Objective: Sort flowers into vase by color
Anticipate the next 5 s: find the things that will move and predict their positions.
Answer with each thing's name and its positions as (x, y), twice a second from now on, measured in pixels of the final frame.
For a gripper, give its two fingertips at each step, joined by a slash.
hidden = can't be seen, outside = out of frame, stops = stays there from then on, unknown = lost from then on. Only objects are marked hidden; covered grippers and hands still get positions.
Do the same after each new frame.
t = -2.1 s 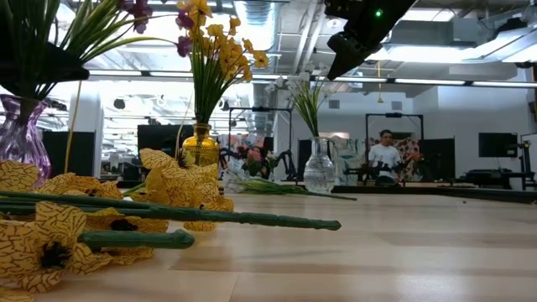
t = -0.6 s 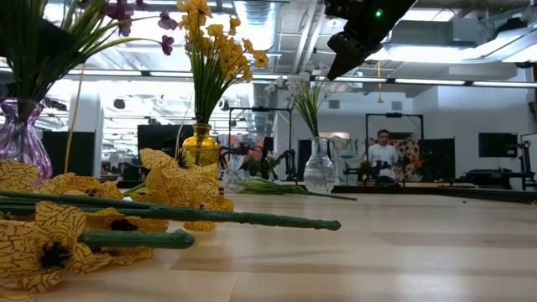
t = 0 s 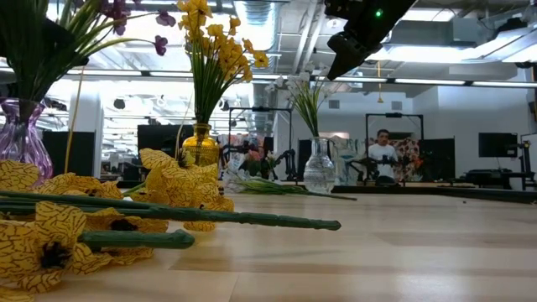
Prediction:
robot's left gripper: (86, 58)/(73, 40) (72, 62)/(52, 40) (43, 51)/(23, 27) (52, 25)/(35, 0) outside outside outside outside outside outside outside
robot's right gripper: (329, 78)/(335, 73) (329, 78)/(335, 73) (328, 78)/(334, 74) (328, 78)/(334, 74) (324, 85)/(330, 82) (315, 92)/(323, 92) (290, 129)/(298, 130) (280, 162)/(289, 164) (281, 166)/(289, 167) (276, 153)/(284, 156) (275, 153)/(283, 155)

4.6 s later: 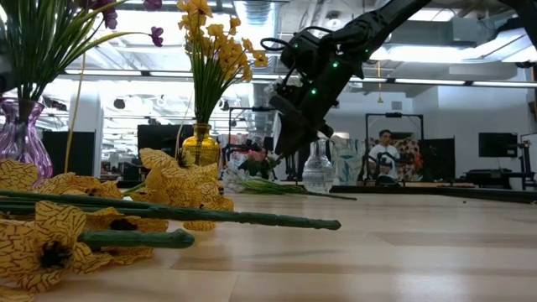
white artificial flower bunch: (270, 185) (270, 185) (270, 185) (270, 185) (270, 185) (272, 184) (271, 180) (268, 159) (270, 102) (287, 64) (293, 53)
robot's left gripper: outside outside outside outside (189, 1)/outside (187, 6)/outside outside (136, 9)/outside (114, 32)/(112, 21) (123, 54)/(121, 43) (123, 53)/(121, 42)
robot's right gripper: (276, 153)/(284, 155) (275, 153)/(283, 155) (273, 152)/(281, 155) (275, 153)/(283, 155) (286, 174)/(294, 174) (293, 194)/(301, 193) (294, 194)/(295, 194) (292, 162)/(292, 162) (300, 109)/(300, 110) (306, 76)/(306, 76) (307, 50)/(307, 51)

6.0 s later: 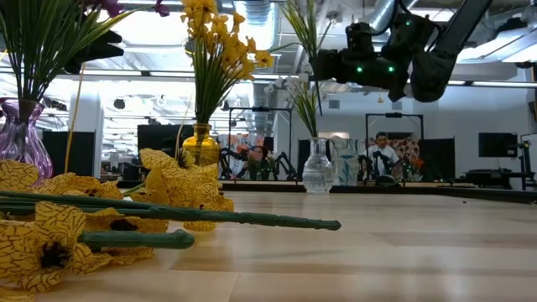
white artificial flower bunch: (306, 32) (305, 26) (297, 40) (284, 82) (283, 102) (295, 94) (298, 88) (291, 104) (286, 122) (284, 117) (279, 111)
robot's left gripper: (123, 53)/(121, 42) (123, 53)/(121, 42) (123, 54)/(121, 43) (123, 54)/(121, 43) (123, 54)/(121, 43) (123, 54)/(121, 43) (123, 54)/(121, 43) (123, 54)/(121, 43) (123, 54)/(121, 43) (123, 54)/(122, 42) (133, 21)/(131, 8)
robot's right gripper: (310, 60)/(311, 60) (313, 51)/(314, 51) (298, 64)/(299, 64) (294, 101)/(295, 101) (297, 123)/(298, 122) (315, 114)/(316, 113) (327, 98)/(328, 98) (309, 126)/(310, 126) (314, 144)/(315, 143) (308, 136)/(308, 135) (301, 126)/(302, 125)

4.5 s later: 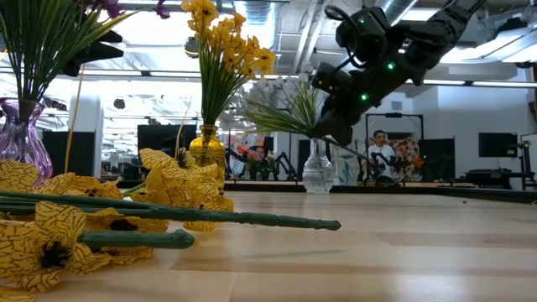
white artificial flower bunch: (284, 117) (279, 111) (279, 111) (285, 122) (288, 134) (286, 145) (287, 143) (307, 184) stops
robot's left gripper: (123, 54)/(122, 42) (133, 21)/(131, 8) (172, 52)/(173, 43) (171, 46)/(172, 37) (161, 41)/(162, 32) stops
robot's right gripper: (308, 136)/(308, 135) (301, 126)/(302, 125) (301, 126)/(302, 125) (309, 134)/(309, 133) (316, 143)/(316, 141) (326, 152)/(325, 150) (329, 149)/(329, 146) (344, 163)/(343, 153) (338, 170)/(337, 164) (332, 170)/(335, 168) (326, 190)/(330, 185)

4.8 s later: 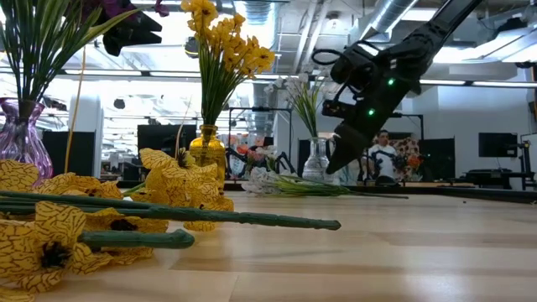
white artificial flower bunch: (307, 185) (300, 183) (298, 182) (312, 179) (334, 159) (357, 139) (359, 89) (350, 35) (338, 18) (326, 31) (315, 48)
robot's right gripper: (326, 174)/(331, 171) (315, 199)/(318, 194) (328, 203)/(329, 201) (335, 186)/(335, 186) (347, 149)/(347, 149) (375, 140)/(375, 140) (369, 96)/(369, 97) (351, 50)/(351, 51) (336, 28)/(337, 28) (317, 55)/(317, 55) (306, 61)/(307, 61)

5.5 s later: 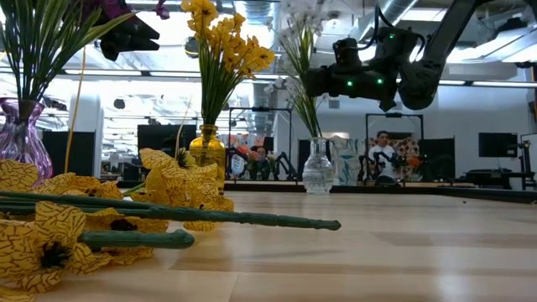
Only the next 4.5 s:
white artificial flower bunch: (303, 65) (302, 75) (302, 83) (302, 90) (304, 103) (304, 107) stops
robot's left gripper: (158, 48)/(159, 39) (158, 48)/(159, 39) (158, 48)/(159, 39) (158, 48)/(159, 38) (158, 48)/(159, 38) (158, 48)/(159, 38) (158, 48)/(159, 38) (158, 46)/(158, 37) (136, 25)/(135, 14) (114, 18)/(109, 4)
robot's right gripper: (302, 76)/(303, 76) (300, 87)/(301, 87) (299, 90)/(301, 90) (300, 94)/(305, 93) (302, 101)/(313, 97) (312, 103)/(325, 98) (313, 103)/(326, 96) (319, 102)/(332, 94) (304, 88)/(319, 82) (277, 68)/(290, 72)

